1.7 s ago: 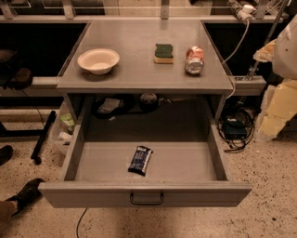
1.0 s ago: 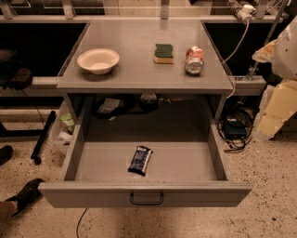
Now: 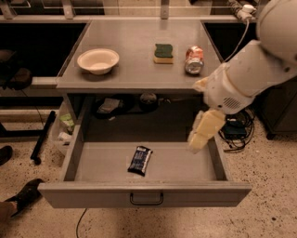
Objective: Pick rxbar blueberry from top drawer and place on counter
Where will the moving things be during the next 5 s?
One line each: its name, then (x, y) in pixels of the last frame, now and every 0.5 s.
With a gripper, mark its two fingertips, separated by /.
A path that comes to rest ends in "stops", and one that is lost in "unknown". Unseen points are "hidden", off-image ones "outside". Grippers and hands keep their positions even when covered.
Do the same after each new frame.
robot gripper with yellow fingers: (193, 150)/(194, 86) (175, 154)/(180, 93) (167, 155)/(176, 98) (161, 155)/(172, 103) (150, 158)/(161, 112) (140, 162)/(151, 118) (136, 166)/(149, 123) (135, 169)/(150, 127) (134, 173)/(150, 131) (132, 177)/(149, 134) (131, 174)/(145, 139)

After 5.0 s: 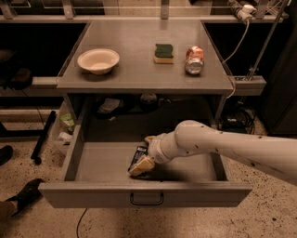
dark blue rxbar wrapper: (140, 161) (140, 159) (141, 157) (146, 147) (151, 136) (155, 123) (160, 104) (157, 86) (154, 80) (151, 75) (148, 70)
robot gripper with yellow fingers: (131, 174)/(145, 139) (131, 168)/(142, 143) (133, 164)/(142, 143) (138, 155)/(147, 133) (142, 145)/(151, 122) (146, 133)/(154, 109) (150, 115)/(158, 90) (148, 98)/(156, 73) (145, 89)/(153, 67) (142, 83)/(151, 62) (140, 76)/(149, 58)

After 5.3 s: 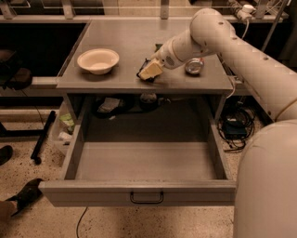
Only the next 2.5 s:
robot gripper with yellow fingers: (140, 76)/(149, 59) (142, 78)/(153, 56) (142, 82)/(156, 52) (147, 81)/(163, 50) (161, 75)/(179, 43) (172, 70)/(191, 37)

